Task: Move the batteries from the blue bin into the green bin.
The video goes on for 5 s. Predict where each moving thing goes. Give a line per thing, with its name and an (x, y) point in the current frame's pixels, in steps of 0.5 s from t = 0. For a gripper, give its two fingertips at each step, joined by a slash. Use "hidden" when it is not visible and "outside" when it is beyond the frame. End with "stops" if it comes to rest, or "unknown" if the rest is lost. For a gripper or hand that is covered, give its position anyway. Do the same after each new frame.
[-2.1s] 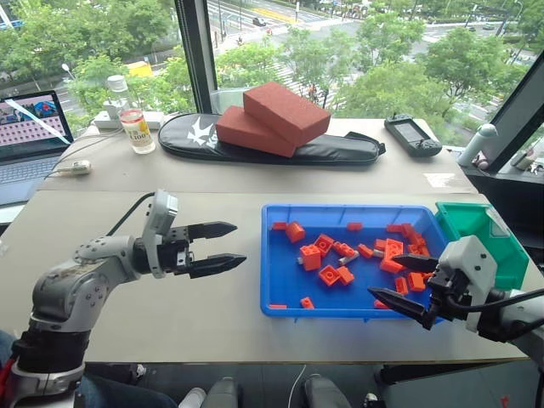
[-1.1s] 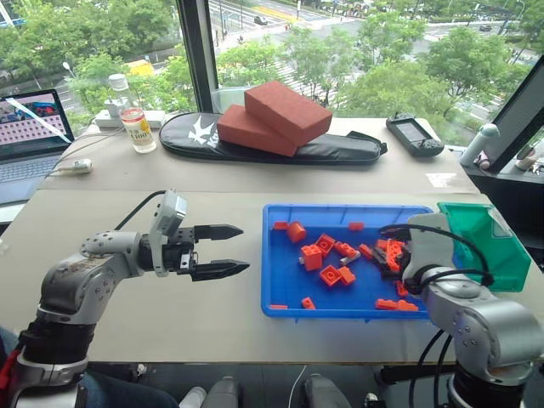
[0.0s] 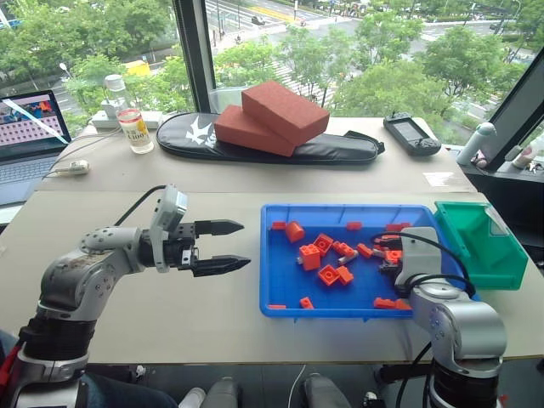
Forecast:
large red brick: (394, 252) (436, 241) hidden hidden (432, 269) hidden (432, 269) (432, 269) (432, 269) hidden hidden
gray battery: (384, 254) (384, 254) (384, 254) (384, 254) (383, 256) (394, 254) (415, 245) hidden hidden hidden (486, 263)
right gripper: (379, 267)/(380, 243) (428, 260)/(421, 247) (407, 272)/(411, 253) (378, 270)/(395, 249) (365, 265)/(382, 250) (379, 251)/(385, 245) (388, 228)/(400, 221) (380, 219)/(405, 206) (339, 247)/(364, 226) (328, 254)/(349, 235) (337, 253)/(344, 246)

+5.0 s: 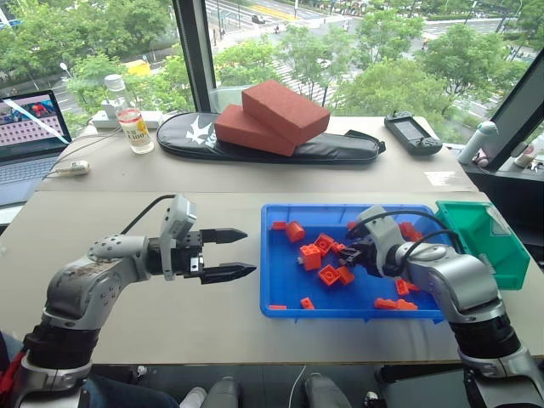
gray battery: (348, 258) (348, 258) (348, 258) (349, 258) (350, 259) (380, 237) (446, 214) (478, 229) hidden hidden hidden
narrow red brick: (342, 249) (373, 222) (394, 253) (394, 253) (394, 253) (394, 253) (394, 253) (394, 253) (394, 253) hidden hidden
right gripper: (337, 253)/(344, 246) (367, 223)/(379, 214) (372, 240)/(393, 224) (351, 263)/(359, 246) (346, 264)/(349, 253) (373, 240)/(370, 229) (439, 210)/(436, 199) (418, 217)/(431, 204) (316, 233)/(340, 208) (295, 263)/(314, 242) (297, 260)/(311, 242)

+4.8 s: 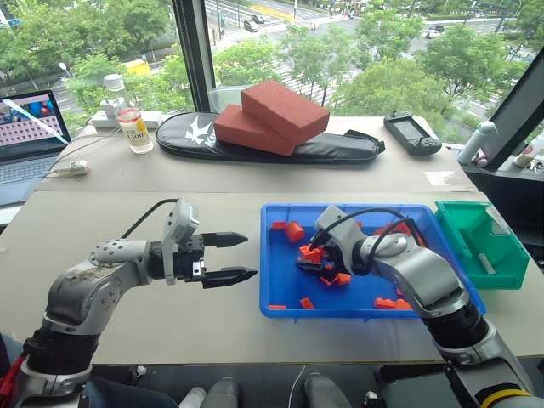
gray battery: (307, 258) (301, 261) (301, 261) (301, 261) (301, 261) (301, 261) (303, 261) (442, 196) hidden hidden hidden
red cube brick: (310, 257) (302, 246) (381, 254) (376, 272) stops
square red brick: (322, 249) (317, 247) (394, 254) (397, 260) hidden hidden hidden (397, 260) stops
right gripper: (296, 263)/(311, 244) (299, 254)/(312, 239) (379, 263)/(393, 245) (364, 242)/(388, 221) (286, 264)/(305, 237) (286, 271)/(301, 249) (291, 269)/(302, 256) (431, 197)/(428, 189) (467, 222)/(471, 200) (390, 265)/(403, 233) (347, 287)/(366, 247)

